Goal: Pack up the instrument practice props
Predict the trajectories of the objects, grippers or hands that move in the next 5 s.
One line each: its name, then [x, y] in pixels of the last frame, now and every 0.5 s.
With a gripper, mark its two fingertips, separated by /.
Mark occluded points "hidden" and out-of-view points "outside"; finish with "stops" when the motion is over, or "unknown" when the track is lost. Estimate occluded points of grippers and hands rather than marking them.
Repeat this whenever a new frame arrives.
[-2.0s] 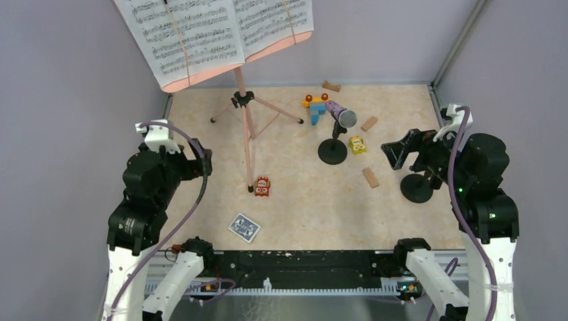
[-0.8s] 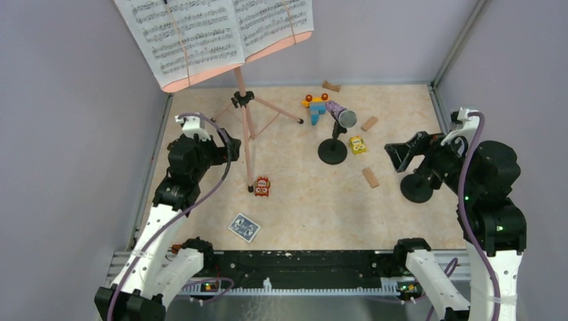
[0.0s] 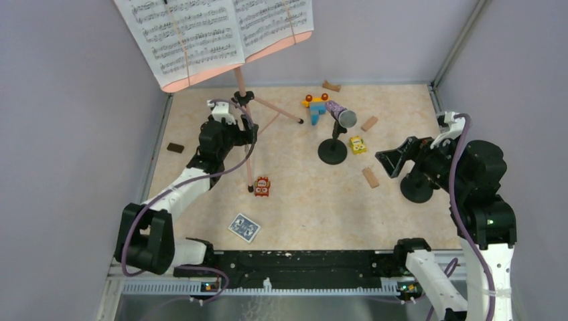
pink music stand: [227, 73] [230, 70] [233, 65] [239, 67] [258, 79] [272, 83] stops
sheet music page: [185, 31] [189, 28] [189, 21] [193, 20] [204, 34] [218, 40] stops
sheet music page: [272, 11] [275, 8] [279, 7] [284, 13] [307, 30] [324, 36] [329, 37] stops
purple glitter microphone on black stand: [336, 132] [336, 132] [336, 132] [336, 132] [349, 143] [358, 149] stops
robot's left gripper: [235, 124]/[257, 125] [243, 110]/[259, 112] [249, 102]/[255, 103] [256, 109]/[259, 110] [270, 129]/[273, 130] [282, 134]/[285, 135] [281, 140]/[295, 145] [271, 138]/[291, 146] [246, 160]/[268, 167] [193, 134]/[220, 143] [196, 109]/[224, 117]
robot's right gripper: [377, 151]/[400, 147] [375, 154]/[397, 149] [373, 156]/[396, 149] [375, 157]/[398, 149] [375, 158]/[398, 150] [375, 158]/[399, 151] [376, 157]/[400, 151] [375, 156]/[399, 150] [374, 153]/[396, 146] [366, 136]/[382, 126] [317, 154]/[323, 129]

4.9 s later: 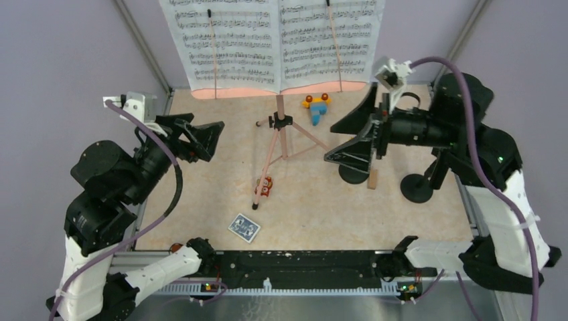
sheet music page: [223, 40] [223, 40] [223, 40] [223, 40] [223, 40] [222, 40] [222, 41] [223, 39] [227, 39] [240, 41] [285, 51]
robot's left gripper: [196, 113]/[224, 120] [187, 83]/[217, 86] [195, 74]/[226, 76] [194, 75]/[225, 77] [196, 76]/[227, 78] [196, 75]/[228, 77] [200, 65]/[231, 65] [204, 53]/[228, 52] [217, 50]/[221, 50] [218, 53]/[218, 53] [216, 57]/[216, 57]
robot's right gripper: [323, 154]/[328, 130] [288, 109]/[302, 85] [279, 46]/[298, 23] [259, 30]/[279, 15] [255, 33]/[270, 21] [250, 41]/[256, 35] [254, 38]/[254, 38] [253, 39]/[253, 39] [255, 42]/[255, 42] [269, 35]/[269, 35] [314, 59]/[314, 59]

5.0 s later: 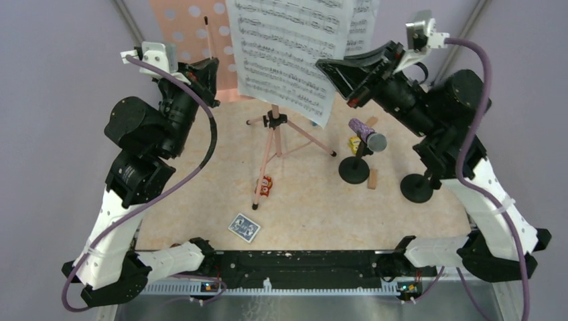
sheet music page: [288, 52] [318, 95] [308, 151] [263, 184] [226, 167] [200, 162] [209, 168] stops
robot's left gripper: [216, 58]/[216, 58] [212, 59]/[217, 59] [202, 63]/[230, 66] [176, 76]/[214, 80] [142, 93]/[179, 95] [135, 103]/[172, 103] [144, 108]/[180, 109] [138, 115]/[174, 114] [120, 120]/[156, 119] [159, 88]/[197, 100] [235, 62]/[267, 79]
robot's right gripper: [317, 61]/[317, 61] [353, 123]/[353, 123] [327, 168]/[327, 168] [283, 193]/[283, 193] [242, 167]/[242, 167] [210, 164]/[210, 164] [227, 168]/[227, 168] [217, 162]/[233, 162] [233, 181]/[250, 174] [262, 184]/[280, 169] [294, 110]/[317, 93]

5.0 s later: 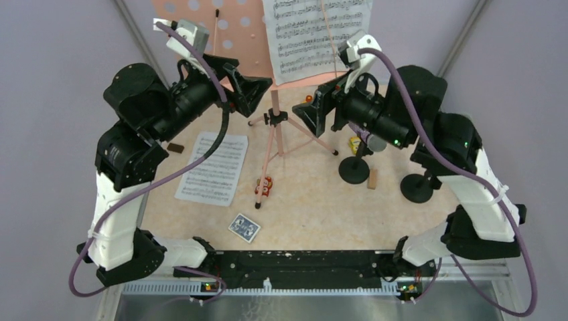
sheet music page: [318, 29] [318, 29] [318, 29] [318, 28] [318, 28] [319, 30] [321, 30] [323, 28] [295, 31] [179, 52] [159, 108]
robot's left gripper: [240, 61]/[271, 78] [243, 51]/[276, 63] [251, 35]/[285, 44] [255, 26]/[290, 37] [274, 31]/[301, 45] [283, 32]/[296, 39] [290, 36]/[291, 36] [287, 34]/[287, 34] [267, 29]/[267, 29] [166, 56]/[166, 56] [138, 140]/[138, 140]
robot's right gripper: [294, 106]/[317, 87] [320, 69]/[342, 54] [317, 52]/[333, 44] [310, 58]/[324, 50] [311, 60]/[321, 54] [314, 56]/[321, 52] [318, 41]/[324, 38] [324, 38]/[324, 38] [331, 41]/[331, 41] [328, 38]/[328, 38] [326, 48]/[342, 41]

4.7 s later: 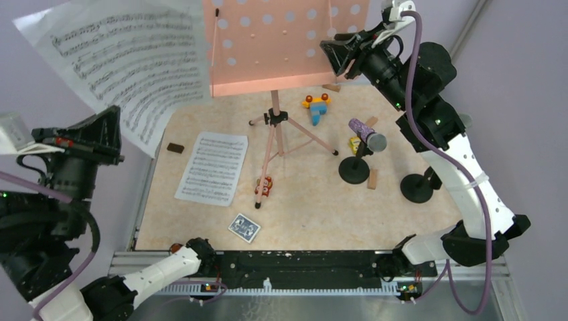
sheet music page: [124, 62] [191, 150] [206, 174] [205, 166] [205, 158] [225, 140] [220, 152] [213, 160] stops
robot's left gripper: [119, 103]/[119, 103] [174, 172]/[174, 172] [208, 184]/[208, 184] [202, 159]/[202, 159] [201, 144]/[201, 144] [219, 132]/[219, 132] [202, 152]/[202, 152] [183, 160]/[196, 159] [164, 142]/[191, 136] [191, 146]/[215, 141] [225, 140]/[245, 143]
robot's right gripper: [322, 41]/[334, 36] [338, 65]/[355, 59] [348, 90]/[363, 83] [342, 105]/[357, 99] [342, 114]/[356, 108] [338, 125]/[352, 118] [330, 130]/[344, 124] [329, 135]/[343, 128] [335, 137]/[351, 129] [348, 150]/[365, 139] [330, 158]/[340, 149]

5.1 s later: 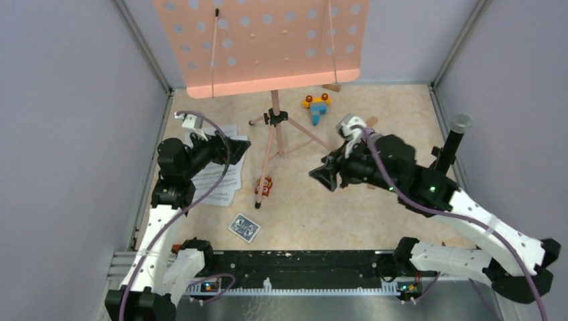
pink music stand: [267, 74] [267, 74] [266, 74] [268, 74] [267, 74] [267, 74] [268, 74] [265, 78] [270, 87] [284, 95] [285, 98]
robot's left gripper: [230, 137]/[249, 141] [243, 130]/[257, 131] [245, 125]/[257, 127] [250, 120]/[260, 123] [260, 118]/[268, 122] [268, 115]/[269, 116] [270, 117]/[270, 117] [268, 124]/[268, 124] [277, 131]/[277, 131] [291, 140]/[292, 145] [289, 148]/[294, 160]
robot's right gripper: [310, 171]/[320, 160] [282, 139]/[298, 130] [267, 112]/[282, 102] [268, 102]/[282, 95] [269, 97]/[272, 95] [269, 97]/[271, 95] [269, 98]/[272, 96] [268, 103]/[271, 101] [275, 109]/[278, 107] [293, 120]/[295, 118] [292, 120]/[294, 118]

